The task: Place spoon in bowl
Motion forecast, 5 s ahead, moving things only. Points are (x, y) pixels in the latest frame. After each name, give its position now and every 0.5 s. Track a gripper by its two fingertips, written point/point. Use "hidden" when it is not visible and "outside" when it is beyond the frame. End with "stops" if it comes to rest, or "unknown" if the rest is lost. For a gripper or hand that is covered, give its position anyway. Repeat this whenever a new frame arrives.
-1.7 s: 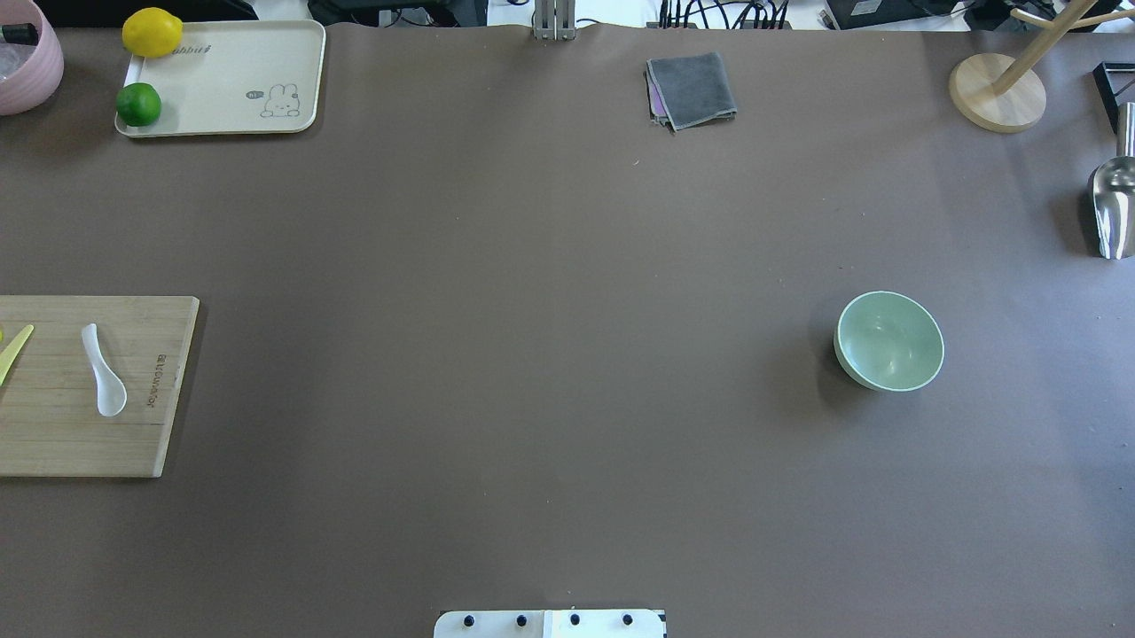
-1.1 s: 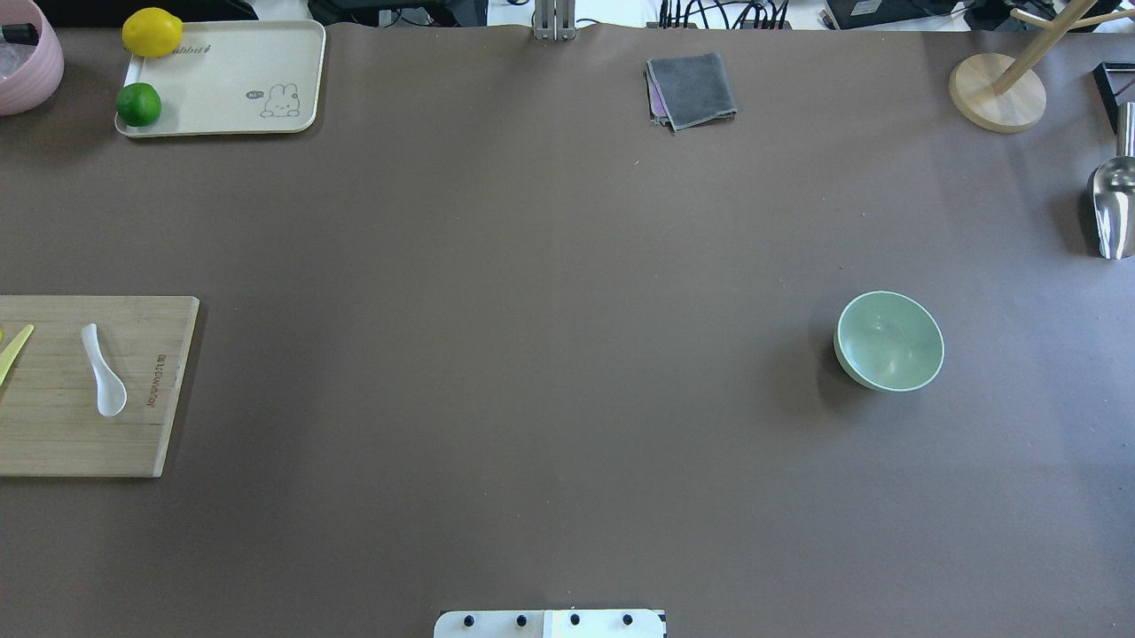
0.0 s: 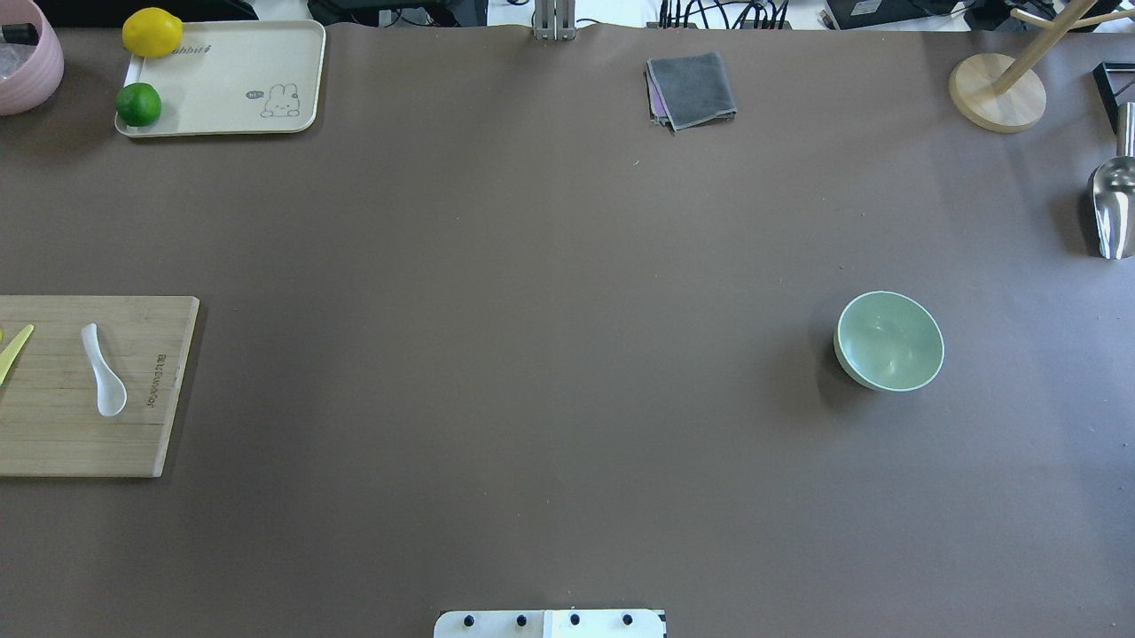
light green bowl: (888, 340) (888, 340) (888, 340) (888, 340) (888, 340) (888, 340) (888, 340) (864, 332) (826, 320) (687, 304) (647, 308)
robot's left gripper: outside outside outside outside/(24, 223) outside/(55, 222) outside/(60, 220) outside/(60, 220) outside/(61, 220) (12, 238)/(76, 235) (9, 285)/(69, 280) (43, 321)/(94, 315)
robot's right gripper: outside outside outside (1068, 286)/(1128, 291) (966, 311)/(1026, 316) (918, 322)/(971, 324) (906, 342)/(952, 342) (916, 349)/(932, 349) (865, 329)/(868, 329) (733, 318)/(735, 318) (663, 328)/(666, 329)

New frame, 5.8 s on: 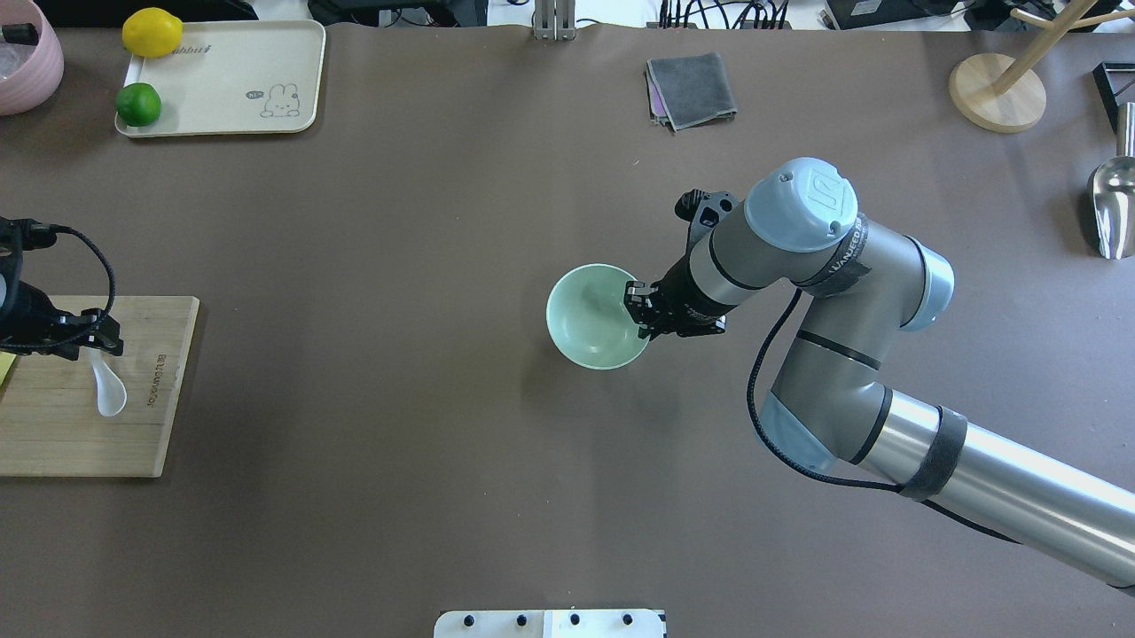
white soup spoon: (105, 374) (100, 379) (102, 372) (205, 332) (363, 283) (505, 279) (581, 290) (596, 301) stops
robot's left gripper: (83, 350)/(125, 346) (86, 355)/(113, 352) (107, 348)/(111, 348) (191, 295)/(195, 295) (352, 241)/(357, 240) (503, 250)/(508, 249) (566, 234)/(576, 231) (523, 231)/(588, 214) (364, 216)/(436, 212) (106, 159)/(177, 187) outside/(2, 187)
robot's right gripper: (642, 333)/(645, 334) (638, 331)/(641, 332) (628, 310)/(662, 320) (679, 260)/(740, 282) (837, 237)/(898, 249) (941, 246)/(1002, 249) (978, 262)/(1040, 264) (1010, 265)/(1072, 267) (1092, 256)/outside outside outside

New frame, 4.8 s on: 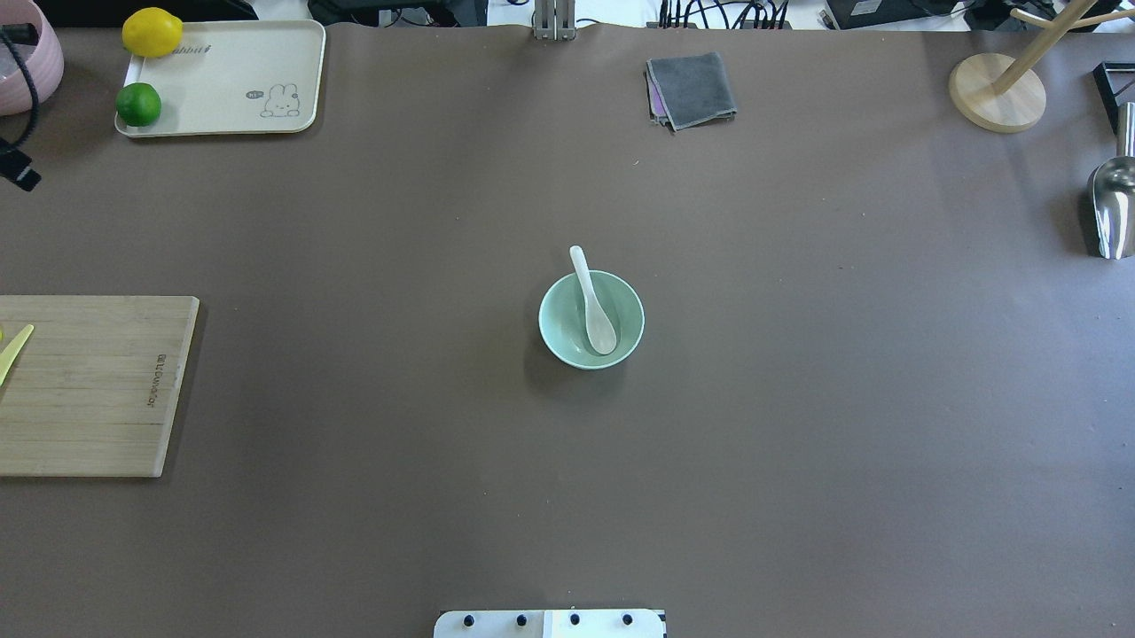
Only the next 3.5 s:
robot's left gripper: outside/(44, 184) outside outside outside outside outside outside outside

